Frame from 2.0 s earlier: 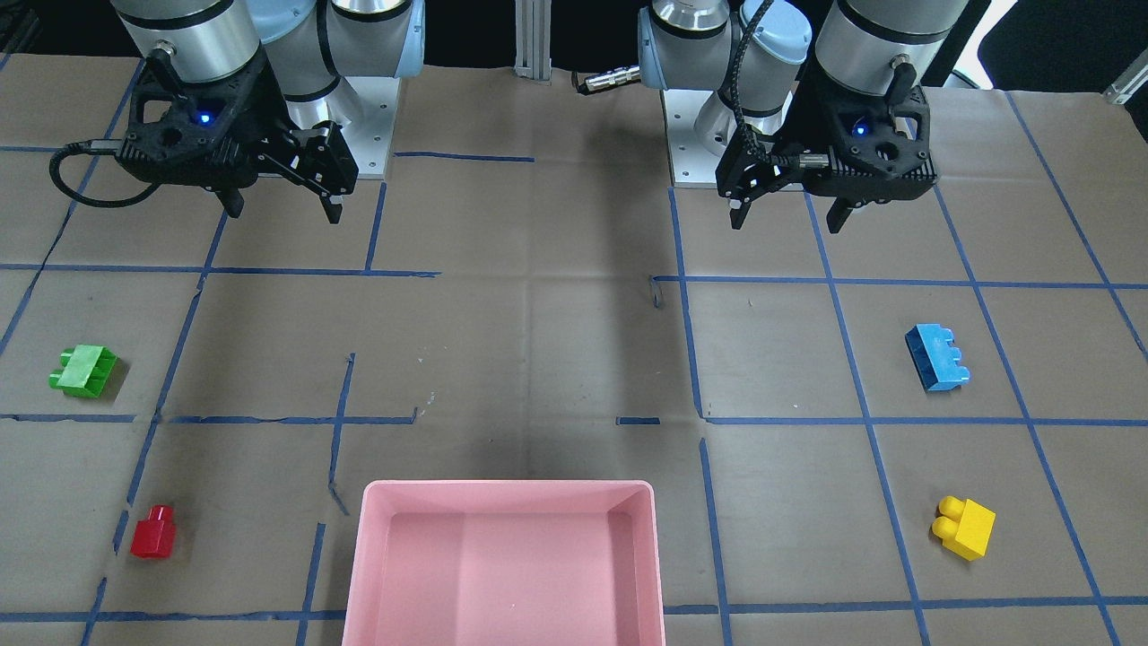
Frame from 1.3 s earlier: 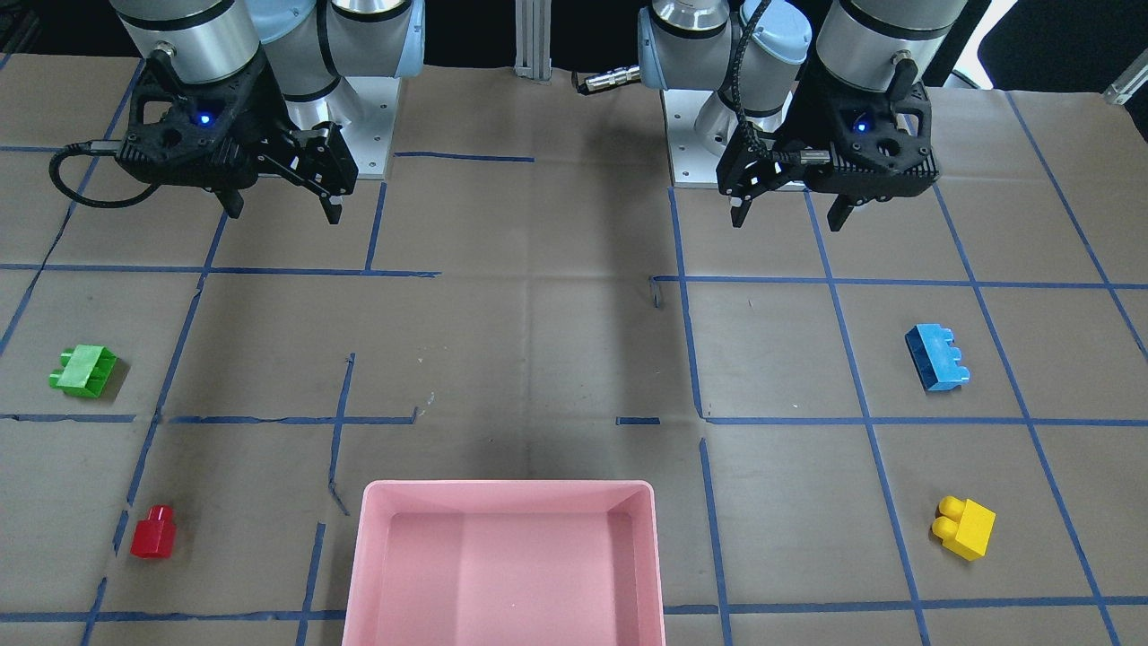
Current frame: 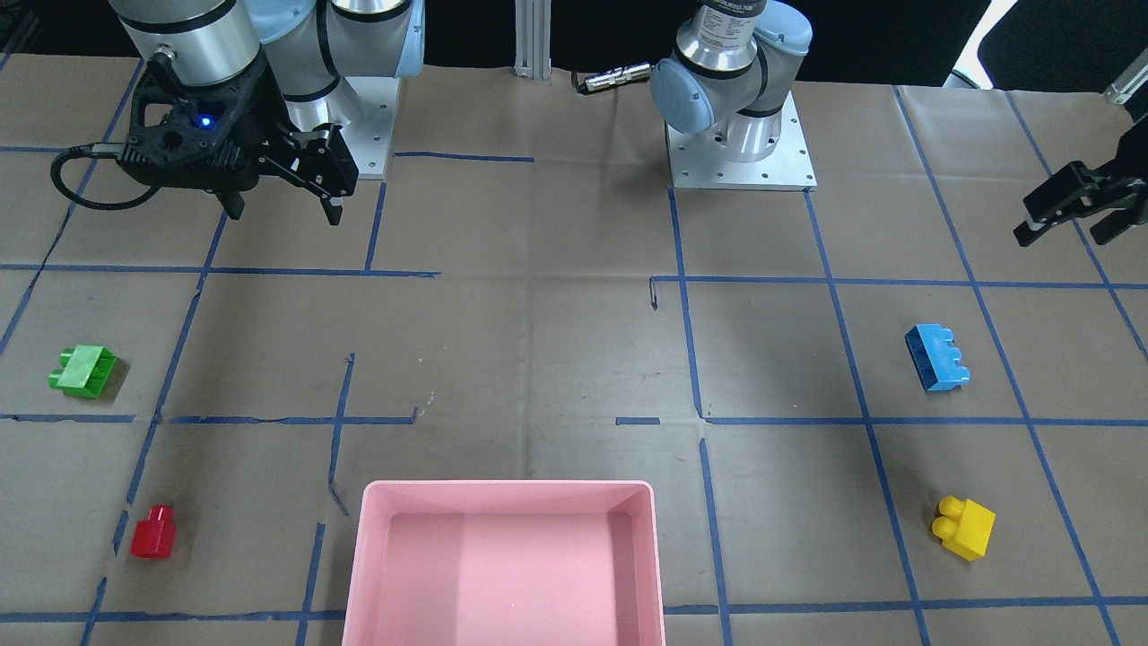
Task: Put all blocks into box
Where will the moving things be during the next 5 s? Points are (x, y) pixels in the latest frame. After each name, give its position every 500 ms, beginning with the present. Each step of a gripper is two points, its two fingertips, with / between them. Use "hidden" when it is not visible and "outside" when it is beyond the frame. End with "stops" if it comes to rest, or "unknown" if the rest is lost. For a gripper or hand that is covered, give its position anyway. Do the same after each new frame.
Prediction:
robot's left gripper: (1084, 242)/(1013, 244) (1127, 270)/(1060, 267) (1080, 326)/(1019, 322) (1022, 355)/(965, 352) (988, 368)/(936, 365) (971, 372)/(920, 367) (973, 369)/(922, 364) (971, 363)/(921, 360) (958, 361)/(911, 358) (947, 362)/(923, 361) (947, 359)/(939, 358)
robot's right gripper: (334, 220)/(245, 215) (334, 219)/(245, 214) (324, 224)/(234, 223) (229, 238)/(139, 243) (156, 243)/(66, 252) (120, 257)/(37, 265) (98, 302)/(20, 306) (76, 324)/(8, 321) (61, 357)/outside (103, 362)/(39, 356) (106, 367)/(44, 361)

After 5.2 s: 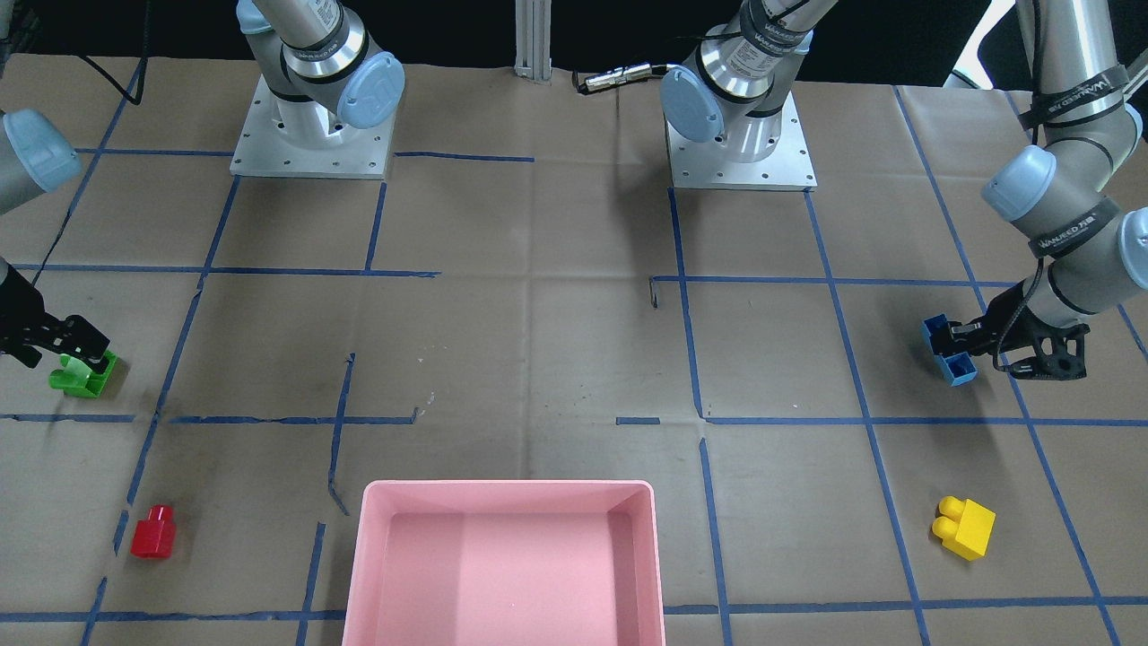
blue block: (951, 350) (989, 361) (1027, 371) (865, 436) (700, 502) (590, 556) (607, 585) (614, 595) stops
green block: (83, 371) (83, 371) (83, 371) (69, 366) (56, 359) (40, 354) (17, 350) (100, 383) (245, 438) (391, 494) (428, 554)
robot's left gripper: (948, 358)/(940, 358) (992, 358)/(983, 358) (1028, 383)/(1015, 382) (907, 461)/(894, 461) (681, 505)/(668, 507) (605, 565)/(593, 568) (632, 577)/(594, 587) (676, 561)/(593, 584) (844, 552)/(759, 574) (1049, 541)/(964, 549) (1125, 495)/(1042, 479)
robot's right gripper: (103, 369)/(41, 363) (104, 369)/(43, 363) (111, 368)/(52, 362) (109, 368)/(58, 363) (100, 368)/(59, 363) (61, 342)/(15, 337) (32, 334)/outside (83, 372)/(19, 377) (231, 419)/(173, 431) (424, 471)/(369, 485) (478, 553)/(423, 563)

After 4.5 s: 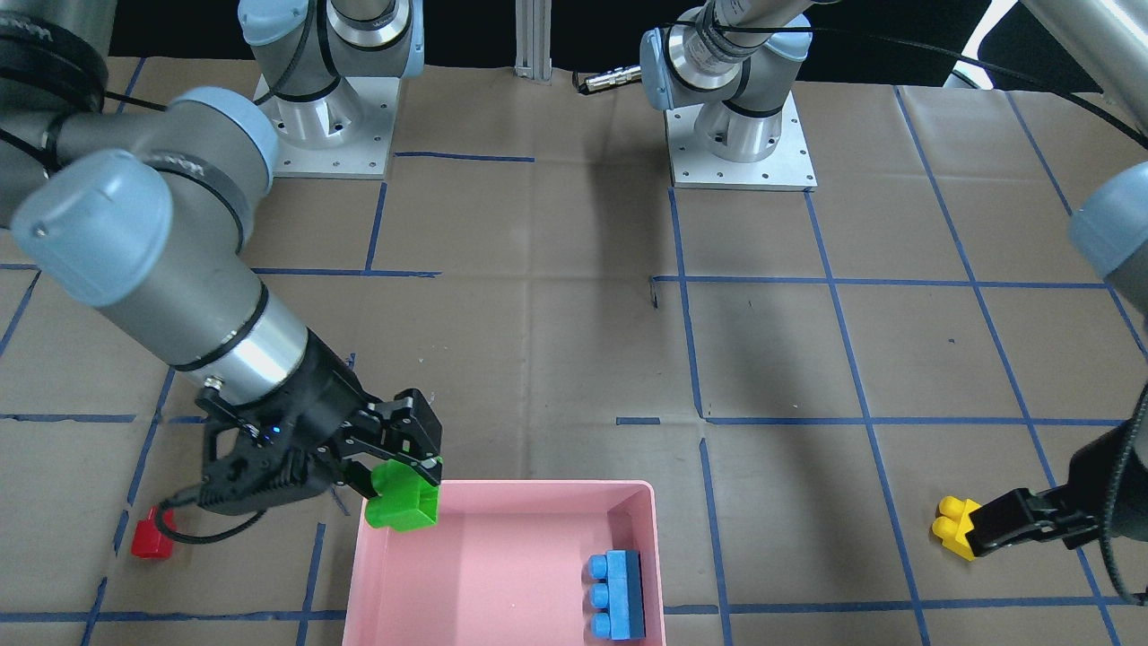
green block: (400, 497) (430, 558) (449, 600) stops
yellow block: (963, 528) (963, 528) (963, 528) (963, 528) (963, 528) (963, 528) (963, 528) (972, 532) (1002, 548) (1032, 564) (908, 580)
robot's left gripper: (1057, 538)/(972, 545) (1125, 493)/(1042, 475) (1104, 479)/(1025, 439) (1065, 514)/(993, 473) (1028, 545)/(960, 508) (991, 538)/(928, 502) (986, 534)/(929, 501) (983, 533)/(941, 509) (1023, 540)/(977, 516) (1088, 553)/(1031, 526) (949, 577)/(890, 563)
robot's right gripper: (431, 476)/(377, 489) (479, 556)/(424, 566) (483, 575)/(424, 584) (475, 570)/(390, 583) (312, 519)/(216, 522) (156, 451)/(57, 454) (138, 468)/(52, 467) (169, 499)/(93, 499) (187, 518)/(114, 519) (195, 522)/(128, 523) (188, 533)/(125, 533)

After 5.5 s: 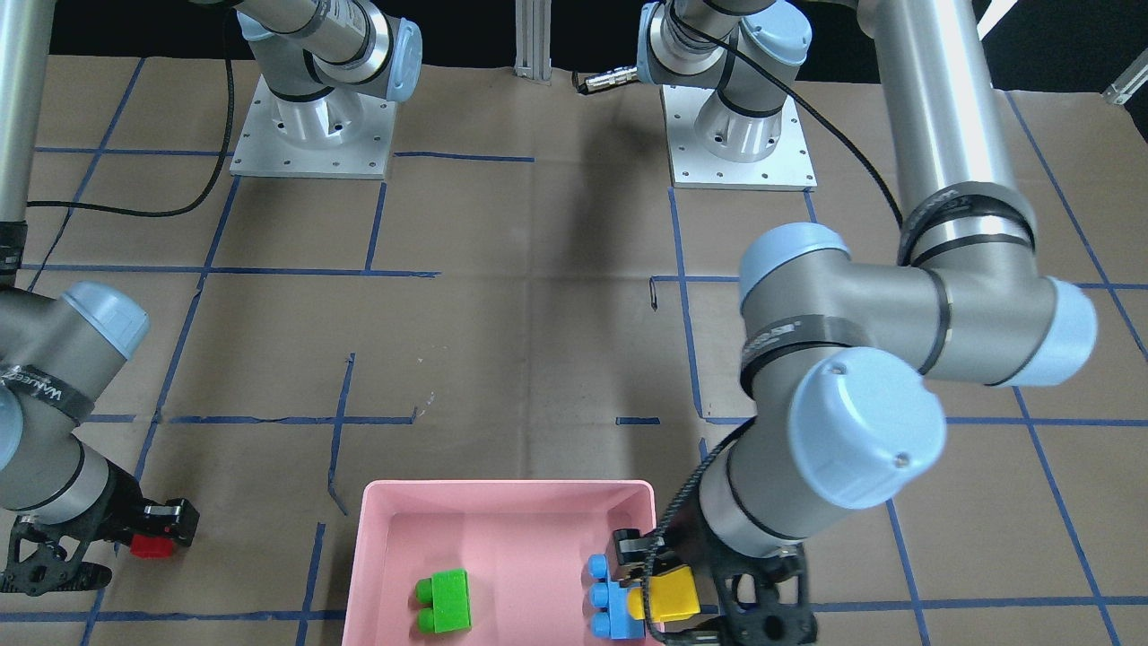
yellow block: (664, 596) (596, 609) (529, 622) (506, 626) stops
red block: (154, 533) (121, 524) (87, 515) (161, 495) (293, 469) (433, 549) hidden hidden (535, 545) stops
robot's left gripper: (685, 572)/(631, 577) (613, 591)/(562, 599) (648, 563)/(564, 576) (739, 472)/(645, 476) (832, 351)/(739, 337) (836, 271)/(748, 256) (837, 251)/(749, 238) (844, 251)/(755, 241) (833, 250)/(744, 239) stops
robot's right gripper: (189, 538)/(141, 539) (175, 537)/(147, 538) (131, 526)/(98, 528) (137, 481)/(100, 484) (299, 444)/(264, 446) (468, 553)/(434, 557) (534, 619)/(493, 625) (555, 606)/(470, 618) (537, 560)/(452, 570) (428, 423)/(330, 431) (303, 265)/(189, 261)

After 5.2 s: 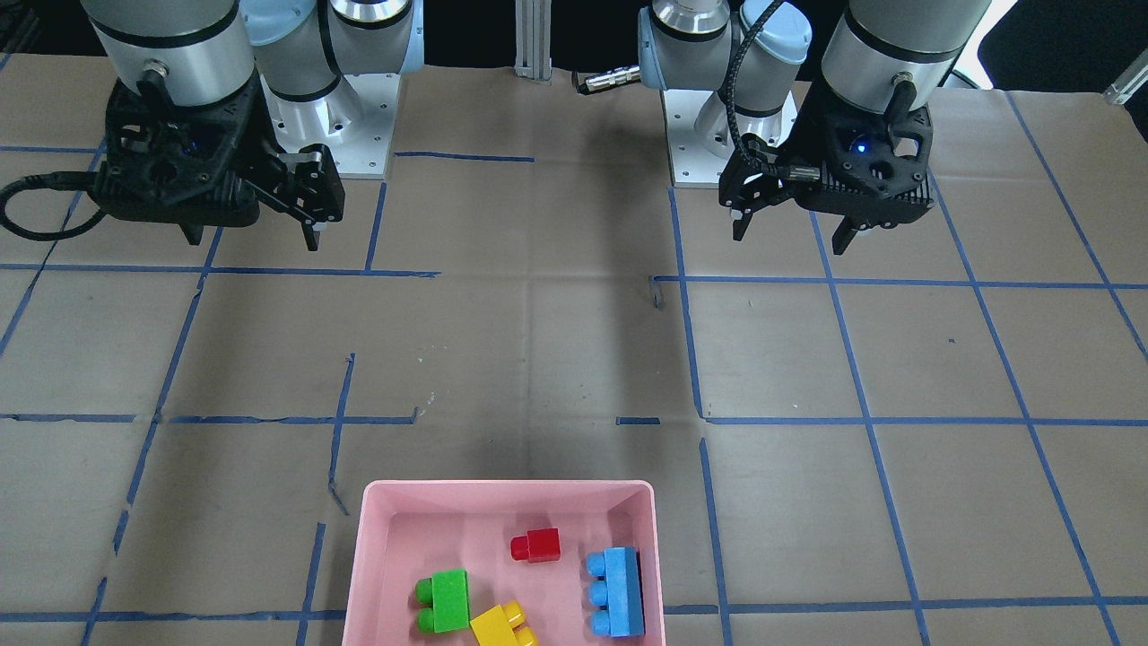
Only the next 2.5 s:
robot's right gripper: (313, 246)/(207, 241) (355, 240)/(267, 237) (352, 214)/(262, 211) (343, 206)/(250, 203) stops

